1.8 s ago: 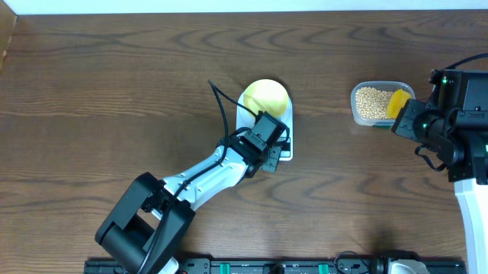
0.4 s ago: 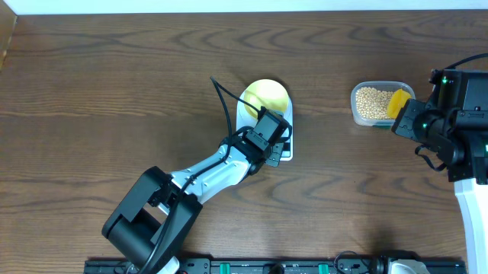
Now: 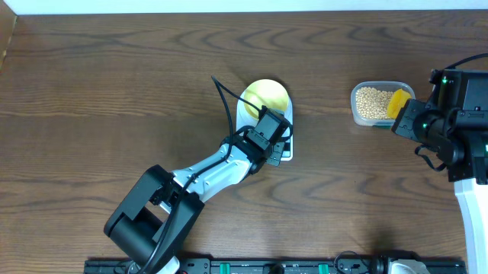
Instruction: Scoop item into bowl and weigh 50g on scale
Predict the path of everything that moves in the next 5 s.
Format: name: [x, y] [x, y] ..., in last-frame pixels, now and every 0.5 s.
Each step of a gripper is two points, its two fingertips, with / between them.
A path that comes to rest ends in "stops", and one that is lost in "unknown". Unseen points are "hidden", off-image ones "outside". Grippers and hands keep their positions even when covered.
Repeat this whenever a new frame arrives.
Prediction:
robot's left gripper: [269, 144]/[270, 144] [269, 144]/[270, 144] [268, 145]/[269, 145] [268, 145]/[269, 145] [267, 145]/[269, 145] [261, 150]/[262, 151] [246, 134]/[248, 135] [202, 139]/[244, 148] [192, 142]/[234, 146] [157, 140]/[197, 128] [153, 141]/[192, 127]

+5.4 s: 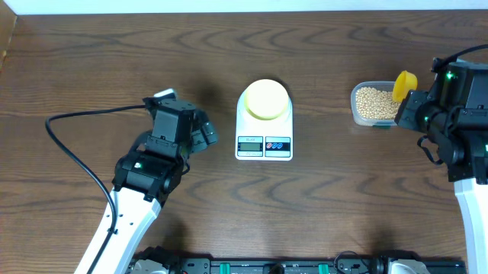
yellow scoop: [407, 88] [400, 91] [395, 95] [391, 106] stops
robot's left gripper: [169, 130]/[206, 118] [203, 139]/[235, 131] [237, 161]/[248, 161] [251, 161]/[252, 161] [262, 150]/[263, 150] [263, 142]/[264, 142] [256, 145]/[257, 145] [260, 142]/[261, 143] [259, 149]/[260, 149] [263, 144]/[264, 144] [265, 144]/[266, 144]
robot's right gripper: [412, 100]/[412, 100] [406, 103]/[406, 103] [402, 107]/[402, 107] [399, 117]/[399, 117] stops

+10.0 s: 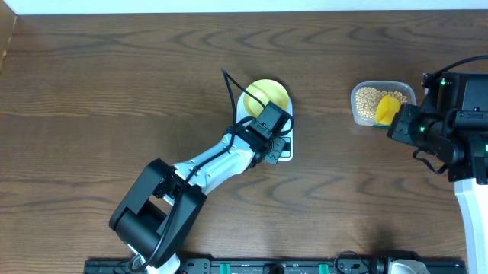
yellow scoop: [390, 111] [390, 112] [390, 113] [390, 109] [391, 103] [391, 102] [393, 97] [394, 95] [395, 95] [395, 94] [394, 104]
robot's left gripper: [267, 144]/[268, 145] [267, 145]/[268, 145] [262, 151]/[263, 152] [245, 127]/[254, 130] [164, 124]/[204, 122] [158, 125]/[198, 122] [163, 122]/[201, 120] [168, 115]/[207, 112] [221, 121]/[252, 124] [252, 141]/[260, 143] [258, 151]/[260, 151]
robot's right gripper: [398, 120]/[398, 120] [398, 121]/[398, 121] [398, 121]/[398, 121] [398, 123]/[398, 123] [399, 111]/[399, 111] [399, 114]/[399, 114] [402, 107]/[402, 107] [402, 104]/[402, 104] [402, 105]/[402, 105] [402, 106]/[402, 106] [401, 116]/[401, 116]

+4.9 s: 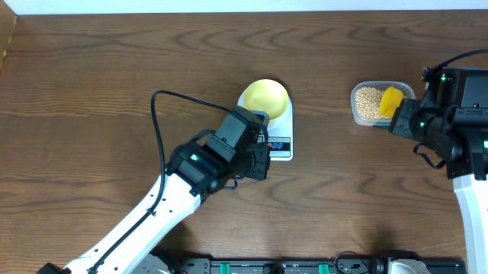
robot's left gripper: [263, 155]/[264, 155] [259, 146]/[261, 146] [268, 145]/[269, 145] stops

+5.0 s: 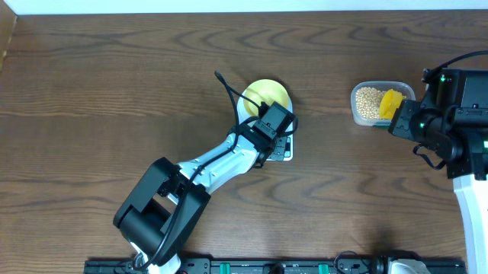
yellow scoop: [393, 105] [393, 105] [393, 104] [396, 93] [398, 99] [400, 101] [401, 91] [404, 85] [409, 87] [397, 94] [394, 101]
robot's left gripper: [270, 144]/[271, 145] [267, 143]/[268, 143] [221, 137]/[250, 139] [178, 137]/[212, 131] [145, 137]/[179, 128] [144, 138]/[179, 129] [152, 138]/[187, 130] [184, 144]/[217, 137] [202, 146]/[232, 143] stops
robot's right gripper: [401, 115]/[401, 115] [401, 114]/[401, 114] [399, 114]/[399, 114] [405, 103]/[405, 103] [406, 110]/[406, 110] [404, 105]/[404, 105] [405, 99]/[405, 99] [406, 92]/[406, 92] [419, 93]/[419, 93] [406, 100]/[406, 100] [406, 106]/[406, 106]

